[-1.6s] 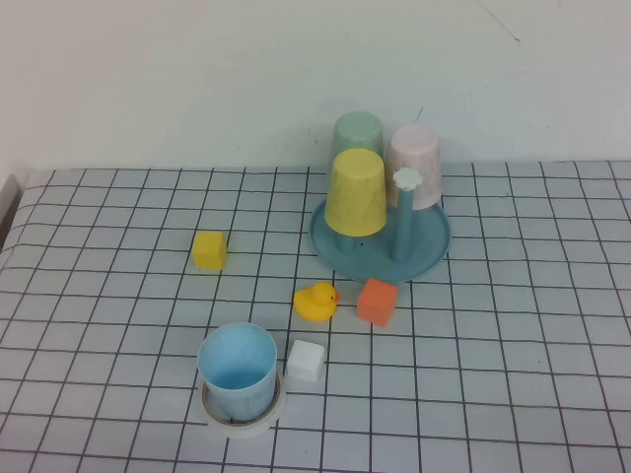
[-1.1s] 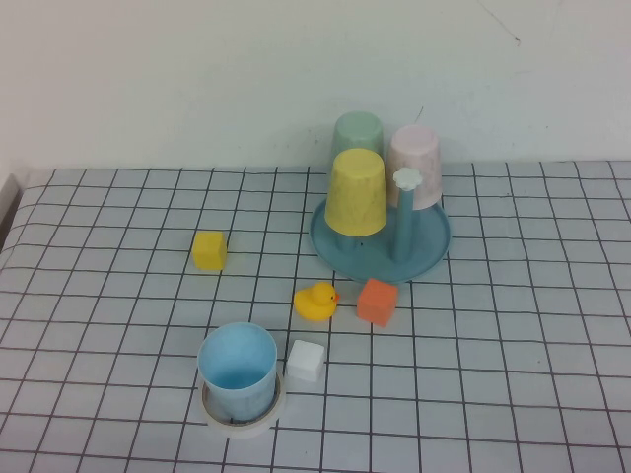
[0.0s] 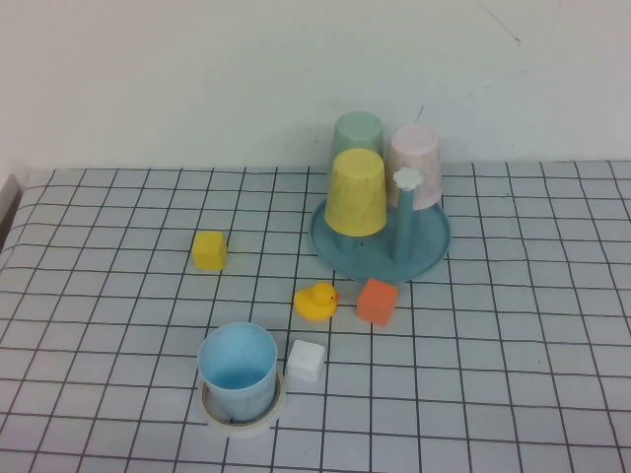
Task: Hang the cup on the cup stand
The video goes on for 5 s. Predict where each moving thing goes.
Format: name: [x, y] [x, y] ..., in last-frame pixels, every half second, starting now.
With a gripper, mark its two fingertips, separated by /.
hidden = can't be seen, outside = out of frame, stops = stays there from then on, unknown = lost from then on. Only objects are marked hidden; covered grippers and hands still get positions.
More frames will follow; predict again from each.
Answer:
light blue cup: [238, 371] [238, 371] [238, 371] [238, 371] [238, 371] [238, 371] [238, 371] [231, 336] [185, 235] [112, 137] [169, 99]
robot's left gripper: outside outside outside [36, 367]/[36, 367] [102, 268]/[102, 268] [197, 311]/[209, 319] [211, 339]/[249, 355] [220, 344]/[221, 344] [175, 209]/[176, 209] [36, 147]/[37, 147] [117, 68]/[118, 68]
robot's right gripper: outside outside outside outside outside outside outside outside outside outside [629, 341]/[629, 343]

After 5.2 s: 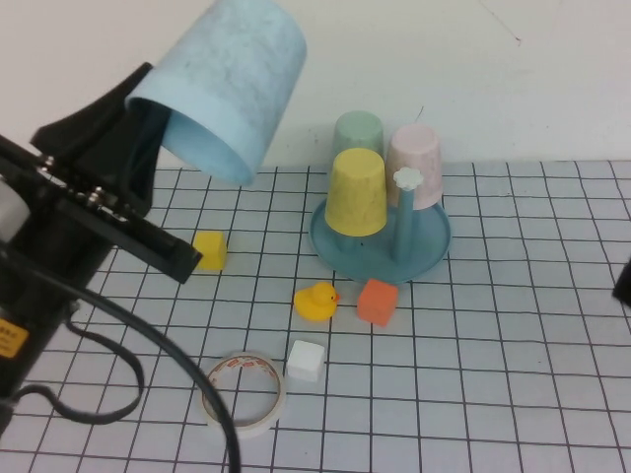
light blue cup: [222, 91] [235, 105] [238, 109] [230, 104] [225, 102] [231, 107] [242, 115] [262, 134] [266, 134] [271, 146] [277, 156]
robot's left gripper: [157, 79]/[158, 80] [190, 108]/[191, 108] [185, 106]/[186, 106] [170, 99]/[171, 99] [171, 99]/[172, 99] [177, 102]/[178, 103] [187, 109]/[188, 109] [217, 135]/[218, 136] [219, 137]/[220, 137] [224, 141]/[224, 141] [233, 152]/[234, 152]
robot's right gripper: [629, 258]/[618, 283] [565, 98]/[558, 155] [337, 69]/[364, 131] [276, 42]/[308, 105] [275, 45]/[308, 108] [272, 46]/[305, 109] [261, 52]/[294, 116] [262, 51]/[296, 115] [264, 52]/[300, 111] [251, 79]/[289, 133] [257, 90]/[290, 132]

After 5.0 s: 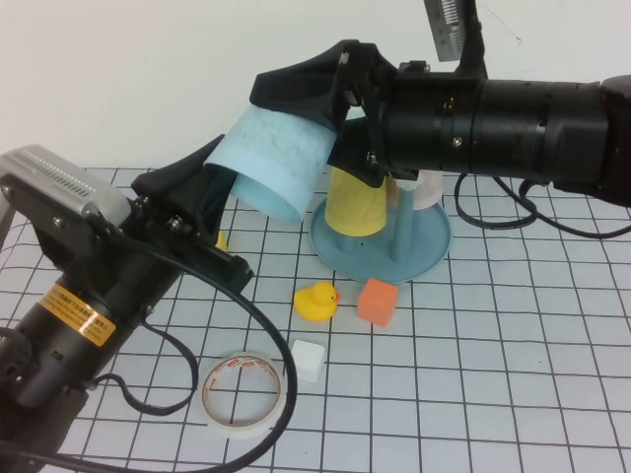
light blue cup: [277, 156] [279, 153] [360, 100] [416, 79] [423, 122] [426, 151] [416, 144] [416, 171] [413, 202] [410, 207] [410, 207]
robot's left gripper: [233, 152]/[234, 152] [236, 160]/[278, 184] [236, 172]/[277, 200] [165, 247]/[166, 247] [152, 264]/[153, 264] [150, 270]/[150, 270] [152, 272]/[153, 272] [151, 275]/[151, 275] [142, 289]/[142, 289] [6, 286]/[6, 286] outside
robot's right gripper: [257, 90]/[290, 132] [260, 90]/[296, 126] [345, 35]/[381, 54] [408, 41]/[461, 20] [401, 123]/[446, 98] [391, 149]/[433, 123] [381, 120]/[423, 93] [381, 154]/[421, 129] [388, 138]/[439, 121] [467, 61]/[472, 60] outside

